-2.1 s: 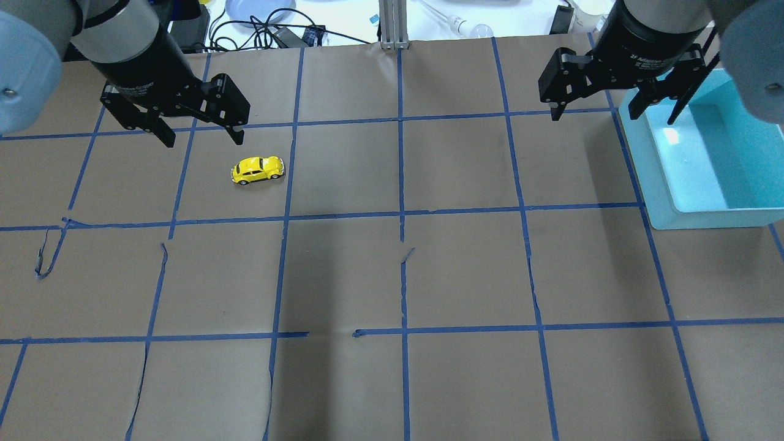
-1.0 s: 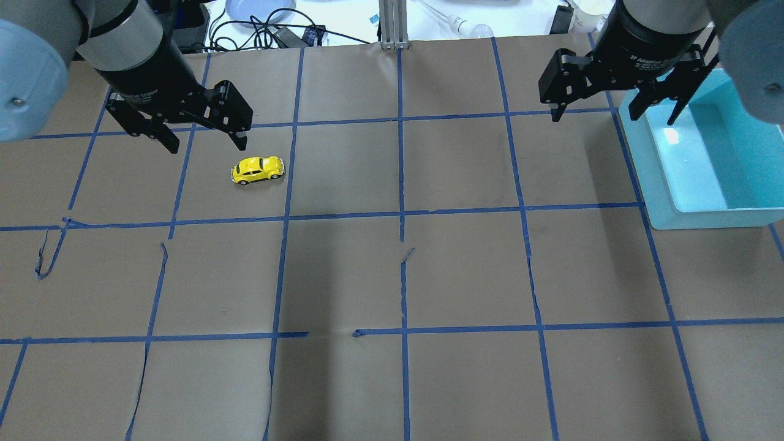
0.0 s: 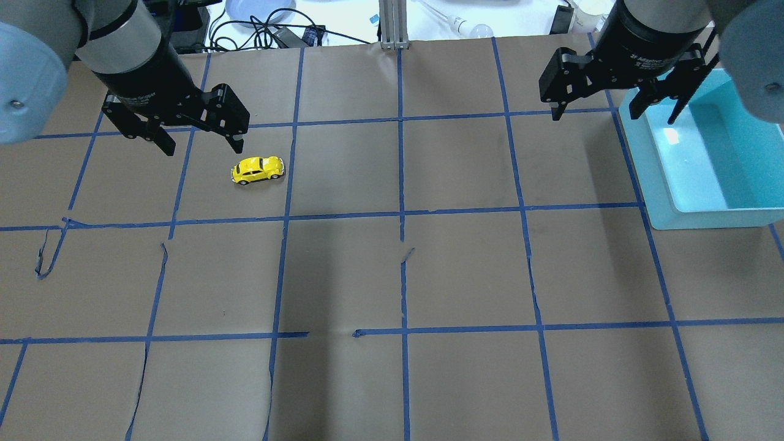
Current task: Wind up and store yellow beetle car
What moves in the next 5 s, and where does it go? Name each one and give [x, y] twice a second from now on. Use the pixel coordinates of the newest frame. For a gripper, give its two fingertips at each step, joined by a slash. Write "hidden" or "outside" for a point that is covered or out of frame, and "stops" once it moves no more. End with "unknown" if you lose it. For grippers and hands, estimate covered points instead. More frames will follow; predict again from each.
robot's left gripper: [177, 151]/[239, 147] [177, 151]/[239, 147] [177, 152]/[238, 148] [171, 146]/[232, 141] [173, 147]/[233, 140] [173, 144]/[232, 125] [183, 159]/[226, 122] [218, 167]/[235, 125] [237, 169]/[243, 131] [242, 175]/[244, 140] [251, 184]/[250, 151]
robot's right gripper: [555, 113]/[626, 113] [547, 103]/[615, 103] [538, 88]/[603, 89] stops

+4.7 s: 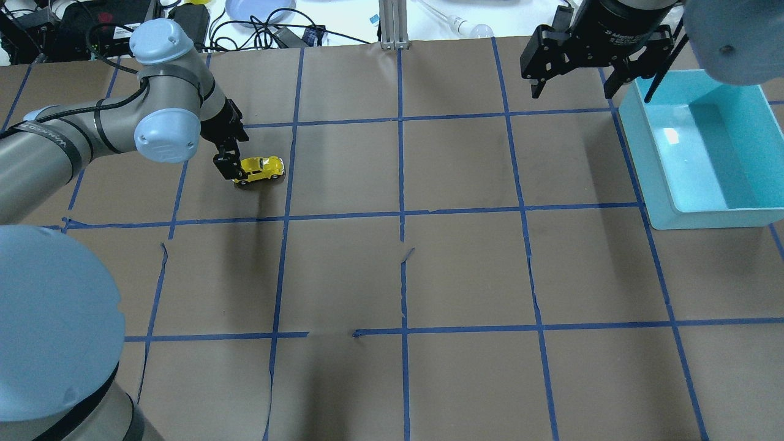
yellow beetle toy car: [257, 169] [257, 169] [257, 168] [257, 167] [279, 153] [319, 153] [325, 160] [316, 165] [306, 169] [290, 167] [273, 165]
robot's left gripper: [247, 178]/[247, 144] [252, 186]/[251, 153] [253, 188]/[253, 156] [254, 178]/[253, 156] [263, 158]/[262, 142] [314, 157]/[314, 141] [323, 166]/[324, 151] [311, 170]/[311, 155] [300, 172]/[301, 157] [285, 168]/[286, 154] [265, 171]/[267, 156]

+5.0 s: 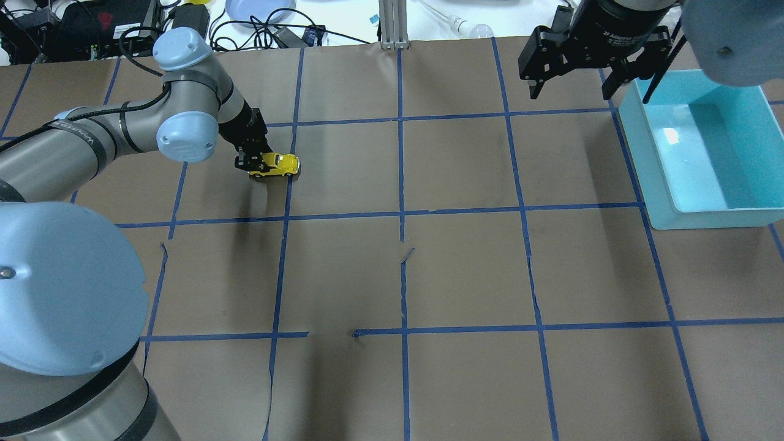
yellow beetle toy car: [273, 165] [256, 165] [240, 165] [255, 167] [300, 170] [345, 172] [471, 181] [607, 191] [597, 194] stops
robot's left gripper: [266, 171]/[268, 156] [244, 170]/[245, 155] [227, 173]/[229, 158] [215, 174]/[219, 159] [210, 171]/[215, 155] [203, 165]/[213, 129] [181, 138]/[208, 104] [158, 114]/[200, 87] [143, 112]/[194, 93] [130, 119]/[187, 100] [151, 122]/[212, 108]
robot's right gripper: [536, 93]/[602, 94] [535, 93]/[602, 94] [535, 93]/[602, 93] [535, 93]/[602, 93] [536, 93]/[602, 94] [536, 93]/[602, 94] [536, 93]/[602, 93] [536, 93]/[602, 93] [536, 93]/[603, 93] [562, 108]/[619, 88] [646, 125]/[667, 87]

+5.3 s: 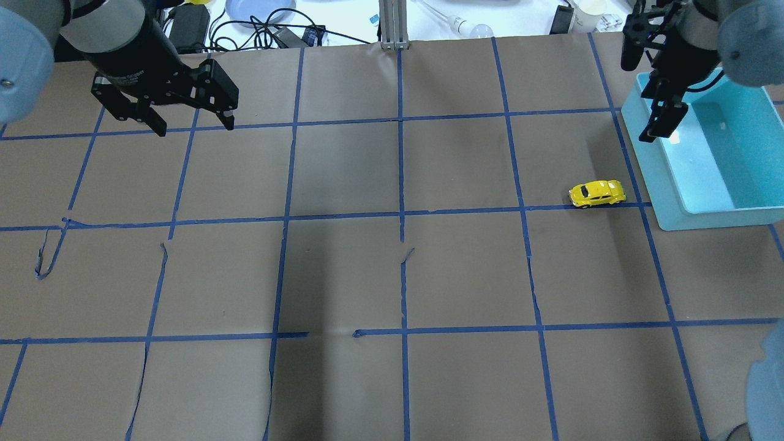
yellow beetle toy car: [597, 194] [597, 194] [597, 193] [597, 190] [597, 187] [609, 165] [646, 112] [705, 116] [704, 144] [692, 158] [692, 158]
robot's left gripper: [167, 131]/[228, 123] [157, 137]/[221, 133] [150, 136]/[214, 133] [145, 137]/[210, 133] [151, 140]/[215, 135] [158, 150]/[221, 144] stops
robot's right gripper: [646, 136]/[650, 96] [612, 175]/[603, 135] [602, 194]/[591, 155] [598, 200]/[587, 163] [593, 195]/[588, 173] [602, 173]/[599, 154] [642, 113]/[639, 93] [703, 121]/[698, 103] [700, 150]/[694, 133] [696, 154]/[688, 135] [703, 137]/[699, 103]

